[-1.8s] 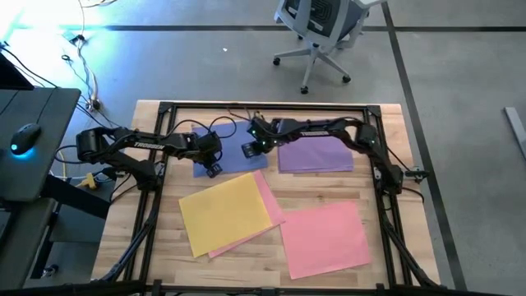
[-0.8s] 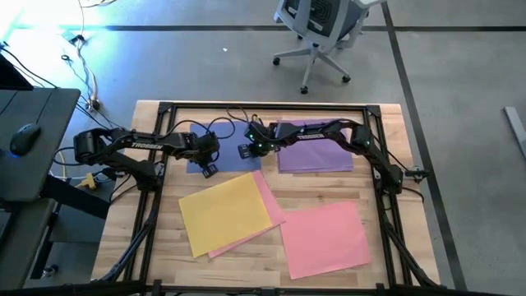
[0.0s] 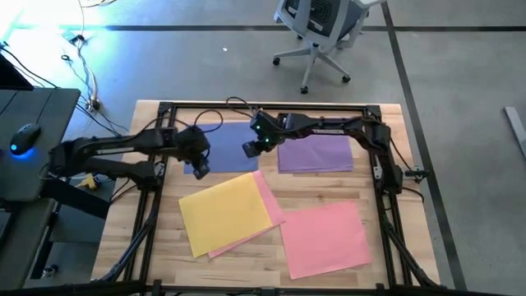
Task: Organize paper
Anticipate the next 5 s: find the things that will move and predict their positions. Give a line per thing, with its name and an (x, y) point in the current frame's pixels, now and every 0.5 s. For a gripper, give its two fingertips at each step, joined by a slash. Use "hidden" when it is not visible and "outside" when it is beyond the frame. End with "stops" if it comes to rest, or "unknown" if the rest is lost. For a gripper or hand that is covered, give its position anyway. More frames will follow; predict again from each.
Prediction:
yellow paper: (225, 213) (225, 213) (225, 213) (225, 213) (226, 212) (231, 209) (241, 204) (277, 224) (271, 240) (251, 253) (232, 254)
pink paper: (237, 213) (237, 213) (237, 213) (237, 213) (239, 214) (241, 215) (240, 215) (240, 215) (233, 206) (224, 194) (223, 192)
robot's left gripper: (208, 162)/(208, 162) (202, 182)/(202, 182) (207, 204)/(207, 204) (210, 208)/(210, 208) (210, 209)/(210, 209) (210, 210)/(210, 210) (212, 196)/(212, 196) (219, 200)/(219, 200) (223, 212)/(223, 212) (208, 191)/(208, 191) (207, 190)/(207, 190)
robot's right gripper: (249, 155)/(255, 152) (249, 186)/(256, 183) (256, 204)/(268, 200) (251, 204)/(263, 200) (239, 208)/(250, 204) (244, 209)/(247, 208) (254, 201)/(254, 201) (304, 214)/(304, 214) (307, 245)/(307, 245) (275, 255)/(275, 255) (254, 249)/(254, 249)

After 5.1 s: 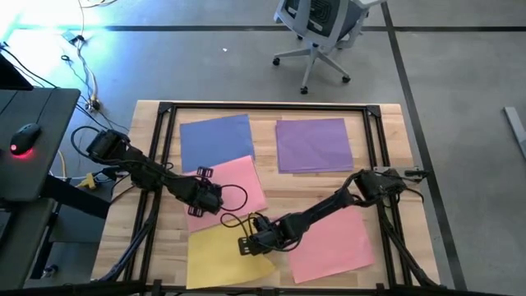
yellow paper: (228, 254) (220, 256) (224, 257) (223, 252) (221, 249) (219, 249) (217, 250) stops
robot's left gripper: (207, 190)/(207, 190) (207, 191)/(207, 191) (206, 191)/(206, 191) (206, 199)/(206, 199) (200, 233)/(200, 233) (191, 238)/(191, 238) (186, 235)/(186, 235) (184, 230)/(184, 230) (185, 222)/(185, 222) (185, 222)/(185, 222) (183, 217)/(183, 217)
robot's right gripper: (252, 249)/(252, 249) (246, 251)/(255, 251) (251, 251)/(260, 252) (252, 245)/(258, 247) (246, 231)/(252, 233) (246, 236)/(252, 235) (260, 245)/(266, 244) (309, 262)/(315, 259) (310, 264)/(310, 264) (304, 259)/(304, 259) (303, 259)/(303, 259)

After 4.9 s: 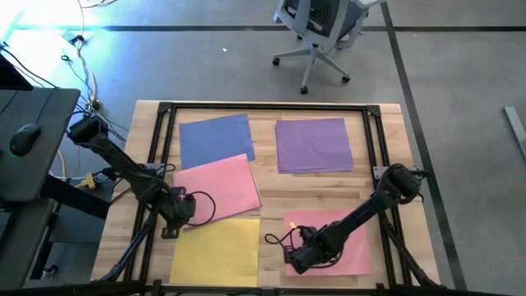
robot's left gripper: (183, 220)/(183, 220) (194, 199)/(194, 199) (209, 187)/(209, 187) (217, 193)/(217, 193) (217, 190)/(217, 190) (206, 195)/(206, 195) (211, 197)/(211, 197) stops
robot's right gripper: (303, 259)/(303, 259) (281, 243)/(282, 243) (248, 195)/(256, 195) (246, 200)/(254, 199) (251, 200)/(260, 199) (247, 203)/(255, 202) (238, 203)/(246, 202) (236, 205)/(244, 204) (238, 203)/(246, 203) (227, 201)/(239, 201) (217, 196)/(227, 195)

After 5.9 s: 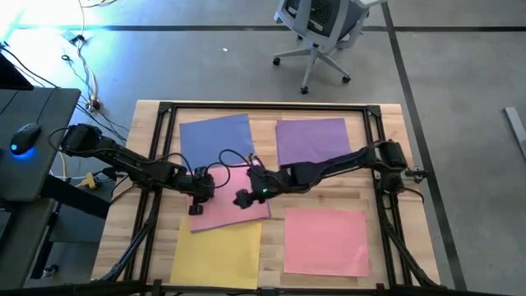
robot's right gripper: (234, 202)/(246, 198) (256, 201)/(270, 199) (253, 203)/(266, 203) (249, 206)/(262, 205) (254, 207)/(268, 206) (246, 207)/(259, 206) (234, 199)/(245, 200) (232, 198)/(242, 200) (225, 196)/(234, 195) (229, 191)/(239, 190) (234, 191)/(245, 190)

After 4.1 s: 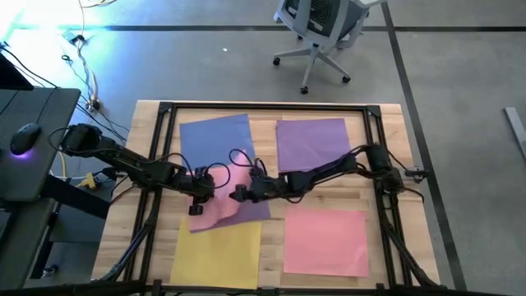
pink paper: (215, 190) (216, 192) (222, 195) (251, 217) (279, 239) (307, 243) (324, 242) (324, 240) (317, 231) (313, 228) (312, 231)
pink paper: (326, 241) (326, 241) (326, 241) (326, 241) (326, 241) (326, 241) (326, 241) (321, 239) (316, 236) stops
robot's left gripper: (212, 197)/(212, 197) (212, 197)/(212, 197) (212, 197)/(212, 197) (214, 190)/(214, 190) (220, 174)/(220, 174) (221, 175)/(221, 175) (225, 176)/(225, 176) (243, 183)/(243, 183) (252, 200)/(252, 200) stops
robot's right gripper: (229, 195)/(240, 196) (232, 189)/(243, 189) (235, 191)/(245, 191) (243, 190)/(243, 190) (288, 221)/(288, 221) (339, 240)/(339, 240) (354, 231)/(354, 231) (350, 232)/(350, 232) (336, 209)/(336, 209) (334, 217)/(334, 217) (335, 224)/(335, 224)

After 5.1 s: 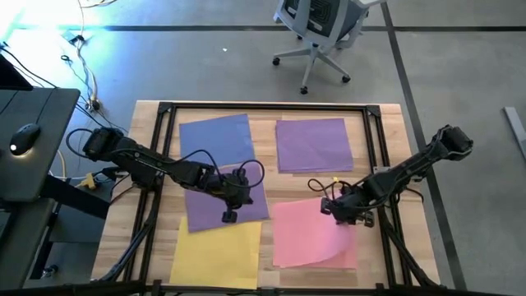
robot's left gripper: (253, 202)/(253, 202) (259, 211)/(259, 211) (260, 223)/(260, 223) (263, 228)/(263, 228) (263, 229)/(263, 229) (264, 227)/(264, 227) (267, 223)/(267, 223) (267, 221)/(267, 221) (283, 221)/(283, 221) (274, 224)/(274, 224) (273, 228)/(273, 228)
robot's right gripper: (338, 224)/(338, 224) (347, 229)/(357, 231) (344, 239)/(356, 239) (340, 234)/(351, 234) (356, 244)/(368, 243) (358, 244)/(361, 243) (352, 245)/(352, 245) (356, 258)/(356, 258) (336, 275)/(336, 275) (344, 270)/(344, 270) (355, 257)/(355, 257)

